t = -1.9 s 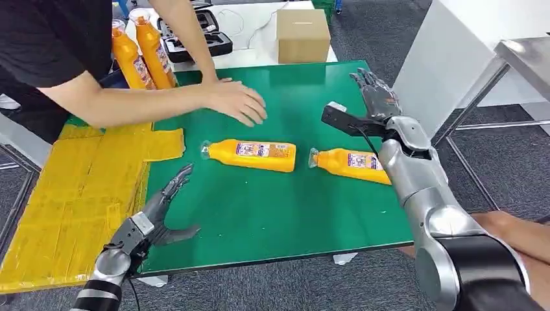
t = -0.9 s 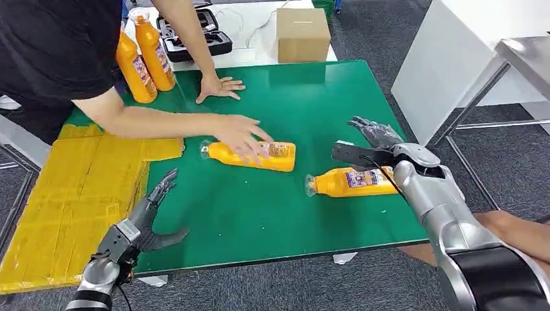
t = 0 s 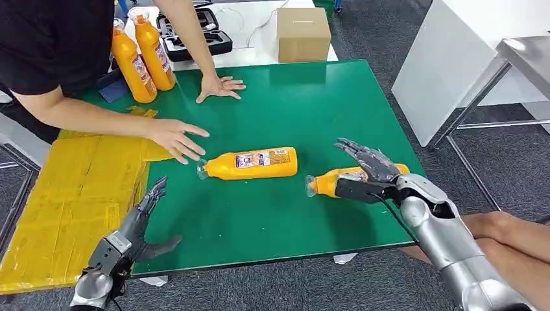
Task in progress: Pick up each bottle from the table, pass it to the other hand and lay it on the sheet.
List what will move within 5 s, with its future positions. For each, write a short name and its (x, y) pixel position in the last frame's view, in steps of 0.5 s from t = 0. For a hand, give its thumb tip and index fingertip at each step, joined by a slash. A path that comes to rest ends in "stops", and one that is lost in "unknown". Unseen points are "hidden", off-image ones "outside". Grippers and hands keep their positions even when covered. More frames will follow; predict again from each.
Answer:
orange juice bottle: (359, 181) (359, 181) (359, 181) (359, 181) (359, 181) (357, 182) (353, 186) (337, 168) (300, 121) (259, 90) (200, 123)
orange juice bottle: (249, 164) (249, 164) (249, 164) (249, 164) (249, 164) (248, 165) (247, 167) (247, 166) (248, 164) (259, 168) (283, 170)
left robot hand: (181, 237)/(167, 177) (179, 237)/(163, 177) (177, 237)/(160, 176) (175, 236)/(157, 176) (177, 233)/(159, 173) (182, 228)/(165, 168) (187, 224)/(172, 164) (183, 212)/(165, 153) (172, 181)/(145, 126) (174, 153)/(142, 100) (192, 137)/(168, 84)
right robot hand: (348, 189)/(335, 144) (355, 193)/(344, 149) (362, 196)/(354, 154) (368, 199)/(363, 159) (371, 198)/(372, 162) (368, 199)/(369, 167) (365, 203)/(367, 172) (350, 189)/(353, 155) (313, 154)/(319, 110) (278, 129)/(288, 82) (227, 158)/(228, 114)
human hand on the left: (209, 135)/(205, 153) (156, 119)/(159, 135) (104, 102)/(112, 116) (61, 90)/(74, 103) (57, 93)/(69, 109) (55, 99)/(67, 114) (51, 104)/(63, 118) (53, 102)/(65, 115) (63, 99)/(75, 114) (188, 144)/(193, 162) (148, 117)/(154, 132)
human hand on the right: (198, 102)/(241, 98) (204, 89)/(240, 86) (211, 76)/(240, 73) (215, 66)/(239, 64) (213, 68)/(238, 65) (211, 70)/(234, 69) (202, 59)/(224, 62) (177, 32)/(198, 39) (137, 20)/(156, 24) (95, 20)/(105, 22) (76, 34)/(86, 35)

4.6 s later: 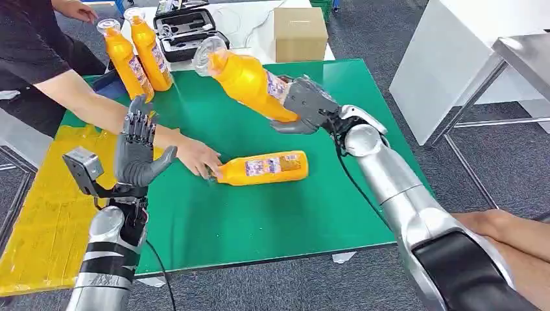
orange juice bottle: (251, 85) (187, 132) (182, 142) (176, 151) (184, 147) (163, 153) (135, 162) (125, 171) (121, 180) (119, 184) (102, 168)
orange juice bottle: (261, 168) (288, 171) stops
left robot hand: (175, 148)/(143, 95) (197, 135)/(174, 82) (194, 152)/(180, 102) (191, 168)/(186, 122) (195, 168)/(193, 123) (179, 170)/(176, 129) (159, 173)/(152, 136) (152, 180)/(149, 145) (148, 189)/(150, 154) (147, 179)/(144, 146) (129, 156)/(120, 116)
right robot hand: (271, 125)/(282, 77) (216, 167)/(215, 123) (206, 176)/(203, 130) (197, 186)/(191, 137) (202, 186)/(202, 137) (217, 179)/(219, 131) (235, 170)/(236, 123) (243, 173)/(241, 126) (249, 180)/(242, 131) (257, 183)/(248, 135) (272, 187)/(265, 142)
human hand on the left: (219, 155)/(222, 174) (131, 107)/(137, 122) (98, 108)/(100, 121) (66, 108)/(62, 120) (67, 110)/(62, 122) (66, 111)/(61, 123) (65, 112)/(60, 125) (59, 119)/(55, 131) (51, 127)/(49, 138) (68, 151)/(64, 165) (77, 154)/(70, 172)
human hand on the right: (86, 21)/(95, 22) (73, 38)/(83, 39) (85, 49)/(95, 52) (96, 60)/(107, 64) (83, 63)/(96, 65) (77, 64)/(90, 66) stops

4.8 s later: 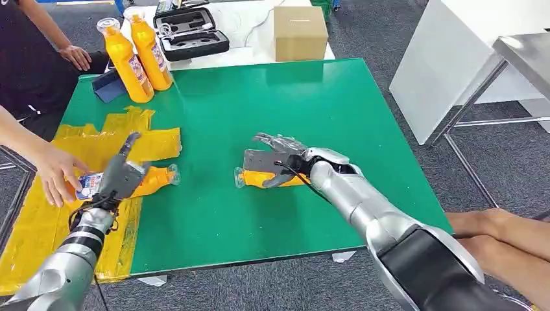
orange juice bottle: (119, 184) (76, 145) (82, 107) (94, 84) (106, 81) (107, 78) stops
orange juice bottle: (288, 171) (288, 171) (294, 178) (299, 184) (298, 184) (291, 163) (264, 101) (215, 100) (154, 140) (125, 178) (128, 182)
left robot hand: (148, 165)/(138, 133) (101, 143)/(93, 91) (102, 148)/(87, 90) (103, 153)/(87, 89) (107, 157)/(94, 90) (116, 160)/(105, 98) (139, 163)/(125, 113) (171, 182)/(166, 126) (173, 188)/(164, 135) (158, 206)/(146, 153) (157, 208)/(147, 156)
right robot hand: (262, 185)/(253, 137) (288, 190)/(282, 148) (309, 200)/(300, 159) (323, 206)/(313, 167) (320, 204)/(314, 168) (308, 188)/(307, 151) (273, 139)/(281, 95) (234, 146)/(242, 94) (195, 182)/(189, 124) (170, 209)/(160, 157) (172, 210)/(161, 161)
human hand on the left: (89, 171)/(82, 190) (58, 129)/(52, 144) (71, 103)/(74, 117) (83, 83)/(95, 98) (88, 76)/(101, 92) (82, 80)/(87, 98) (65, 112)/(61, 125) (63, 113)/(59, 125) stops

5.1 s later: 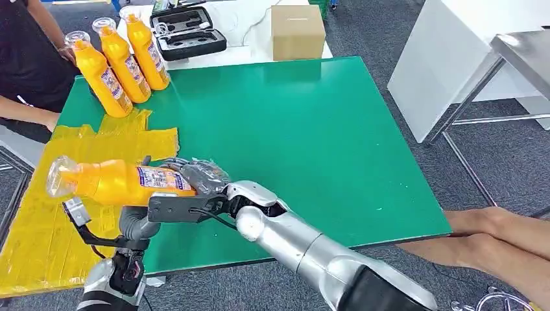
orange juice bottle: (129, 183) (151, 160) (213, 99) (192, 122) (162, 151) (145, 169) (145, 169) (150, 165) (149, 152) (126, 159) (118, 181)
left robot hand: (157, 208)/(148, 156) (157, 197)/(147, 146) (151, 176)/(139, 126) (152, 174)/(140, 123) (155, 177)/(144, 121) (160, 184)/(154, 122) (166, 191)/(164, 134) (171, 188)/(168, 142) (173, 170)/(161, 132) (154, 169)/(137, 137) (144, 189)/(136, 157)
right robot hand: (172, 210)/(161, 162) (188, 194)/(181, 142) (234, 145)/(241, 92) (218, 162)/(221, 112) (195, 188)/(192, 139) (182, 203)/(175, 154) (184, 203)/(175, 153) (185, 204)/(179, 150) (201, 183)/(197, 128) (220, 152)/(212, 102) (221, 142)/(211, 93)

